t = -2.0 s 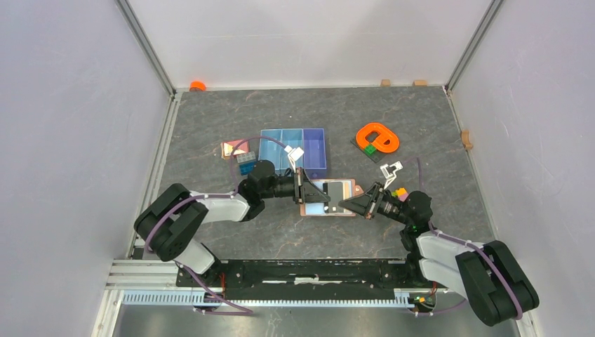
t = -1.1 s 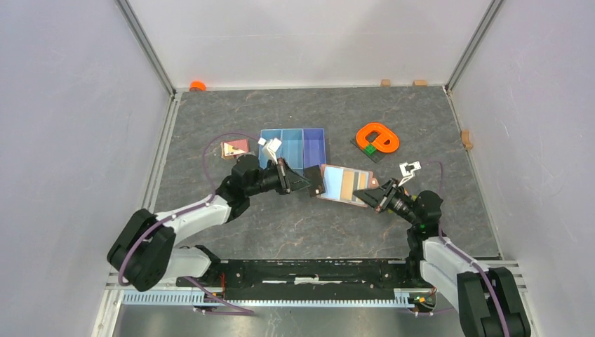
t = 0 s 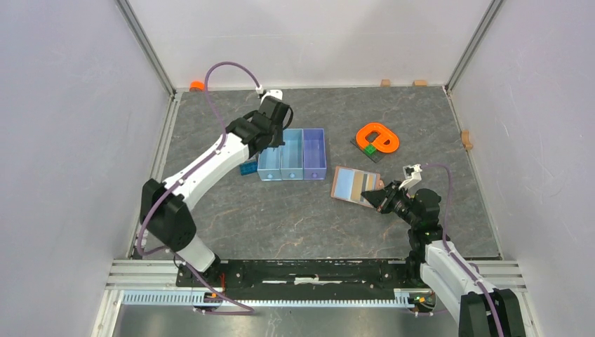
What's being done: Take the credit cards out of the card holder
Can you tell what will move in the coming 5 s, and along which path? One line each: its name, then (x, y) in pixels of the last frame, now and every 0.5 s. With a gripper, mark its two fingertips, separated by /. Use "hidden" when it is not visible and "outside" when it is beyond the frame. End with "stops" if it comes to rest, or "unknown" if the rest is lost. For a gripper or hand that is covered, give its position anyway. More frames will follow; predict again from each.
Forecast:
black credit card: hidden hidden (271, 155) (269, 146) (271, 136) (266, 156) (265, 156) (271, 162) (271, 162) hidden hidden
robot's left gripper: (273, 139)/(273, 139) (267, 149)/(267, 149) (271, 155)/(271, 155) (267, 145)/(267, 145) (270, 139)/(270, 139) (265, 159)/(265, 159) (263, 157)/(263, 157) (262, 156)/(263, 156) (264, 138)/(272, 137) (279, 160)/(300, 164) (287, 183)/(309, 190)

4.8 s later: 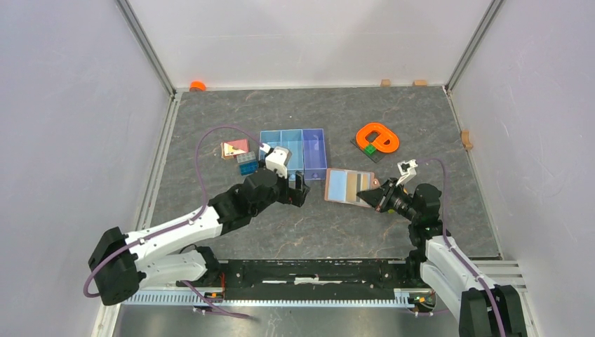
brown card holder: (350, 188) (345, 188) (340, 191) (336, 194) (329, 192) (329, 192) (328, 193) (331, 196) (333, 201) (334, 200) (334, 196)
gold credit card: (357, 188) (352, 188) (348, 191) (344, 194) (336, 192) (335, 193) (335, 194) (337, 196) (333, 200) (329, 199) (326, 196)
robot's left gripper: (285, 178)/(308, 186) (286, 185)/(306, 190) (307, 194)/(323, 204) (320, 200)/(325, 203) (315, 198)/(315, 198) (317, 201)/(317, 201) (321, 199)/(321, 199) (324, 202)/(324, 202) (328, 208)/(328, 208) (325, 204)/(326, 205) (310, 193)/(318, 196)
robot's right gripper: (359, 192)/(359, 192) (355, 193)/(355, 193) (353, 194)/(353, 194) (346, 200)/(346, 200) (347, 195)/(348, 194) (347, 199)/(349, 197) (340, 200)/(340, 200) (339, 200)/(341, 198) (332, 207)/(337, 203) (337, 202)/(338, 201) (340, 199)/(341, 199)

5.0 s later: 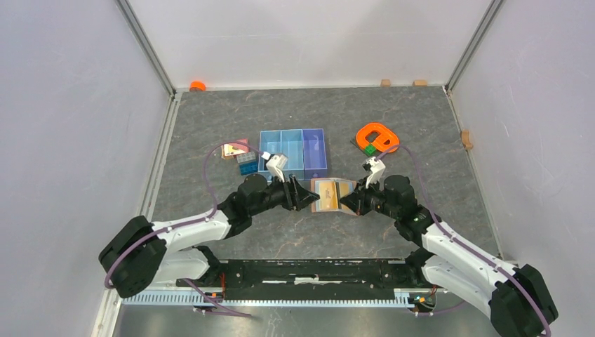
brown card holder: (334, 195) (333, 196) (332, 196) (331, 195) (330, 196) (331, 198) (328, 201) (322, 202) stops
gold credit card: (325, 195) (325, 195) (323, 195) (322, 195) (320, 196) (321, 198) (319, 201) (313, 203) stops
gold card with black stripe: (344, 196) (343, 196) (342, 197) (341, 196) (340, 196) (340, 198) (337, 200) (332, 201) stops
robot's left gripper: (309, 193)/(319, 196) (309, 193)/(321, 198) (308, 193)/(321, 197) (305, 191)/(318, 197) (313, 192)/(320, 198) (319, 197)/(319, 197) (313, 197)/(313, 197) (308, 199)/(308, 199) stops
robot's right gripper: (341, 199)/(341, 198) (340, 199)/(341, 199) (337, 200)/(338, 200) (337, 199)/(337, 198) (336, 199)/(336, 199) (336, 200)/(336, 200) (334, 197)/(335, 197) (336, 192)/(341, 189) (338, 192)/(344, 189) (339, 191)/(348, 183) (326, 204)/(330, 197)

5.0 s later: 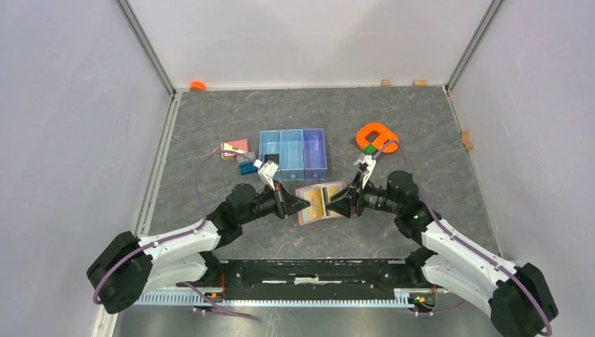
brown card holder: (321, 202) (323, 202) (327, 205) (329, 204) (326, 200) (327, 204) (330, 205) (331, 206) (319, 201) (284, 194) (263, 186)
gold credit card: (313, 204) (316, 204) (321, 206) (321, 206) (317, 201) (319, 204) (322, 206) (326, 206) (326, 199) (317, 173) (304, 152)
gold card with black stripe: (331, 200) (334, 199) (339, 203) (342, 202) (338, 198) (339, 203) (343, 204) (345, 205) (333, 199) (295, 189) (272, 180)
robot's left gripper: (309, 203)/(309, 203) (314, 203)/(314, 203) (317, 204)/(317, 204) (319, 204)/(319, 204) (310, 198)/(310, 198) (315, 202)/(315, 202) (317, 203)/(317, 203) (321, 204)/(321, 204) (307, 200)/(307, 200) (266, 193)/(266, 193) (255, 187)/(255, 187)
robot's right gripper: (326, 205)/(330, 198) (327, 207)/(329, 201) (328, 208)/(328, 207) (330, 208)/(330, 208) (335, 202)/(335, 201) (331, 210)/(331, 206) (330, 210)/(330, 209) (329, 209)/(329, 209) (331, 206)/(331, 206) (327, 182)/(327, 182) (308, 153)/(308, 153)

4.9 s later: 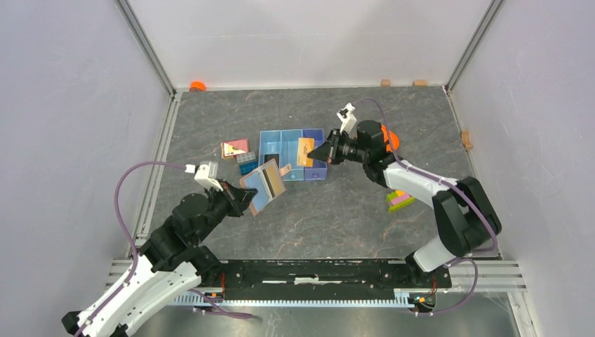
brown card holder: (263, 186) (261, 182) (262, 181) (277, 180) (297, 170) (305, 176) (307, 178) (316, 185) (317, 188) stops
gold credit card: (306, 152) (294, 151) (291, 161) (290, 160) hidden (290, 160) stops
gold card with black stripe: (272, 181) (271, 175) (271, 174) (286, 175) (306, 165) (314, 173) (317, 174) (328, 182) (328, 186) stops
robot's left gripper: (255, 189)/(255, 189) (251, 186)/(251, 186) (251, 185)/(251, 185) (266, 184)/(266, 184) (286, 172)/(286, 172) (293, 178)/(293, 178) (294, 179)/(294, 179) (302, 184)/(302, 184) (306, 188)/(306, 188) (287, 178)/(297, 178) (280, 173)/(287, 175)
robot's right gripper: (310, 154)/(310, 154) (297, 152)/(297, 152) (294, 152)/(297, 152) (308, 161)/(327, 155) (334, 182)/(353, 176) (333, 180)/(350, 170) (330, 188)/(340, 176) (333, 185)/(342, 175) (333, 182)/(333, 182) (334, 183)/(334, 183) (338, 183)/(338, 183)

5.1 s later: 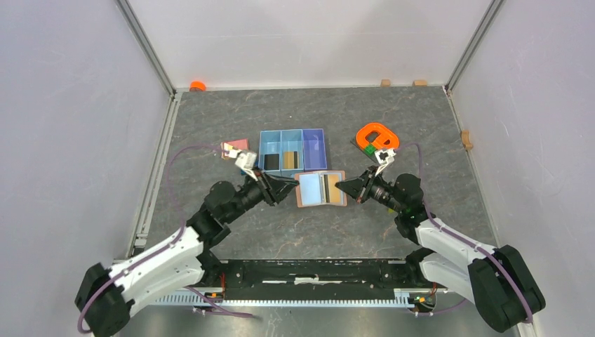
brown card holder: (321, 188) (317, 187) (316, 187) (314, 189) (313, 189) (314, 189) (327, 184) (347, 178) (353, 177) stops
gold card with black stripe: (333, 188) (328, 186) (328, 188) (326, 189) (325, 190) (321, 189) (313, 179) (303, 162) (296, 154) (292, 154) (293, 159)
robot's left gripper: (295, 179)/(298, 181) (318, 190)/(319, 191) (316, 189)/(319, 191) (319, 189)/(319, 190) (320, 191)/(320, 191) (315, 188)/(315, 188) (304, 180)/(304, 180) (299, 166)/(299, 166) (288, 146)/(288, 146) (288, 151)/(289, 151) (282, 149)/(294, 148)
robot's right gripper: (337, 183)/(337, 183) (334, 181)/(334, 181) (332, 183)/(332, 183) (332, 183)/(332, 183) (330, 184)/(330, 184) (333, 183)/(333, 182) (344, 178)/(344, 178) (362, 175)/(363, 175) stops

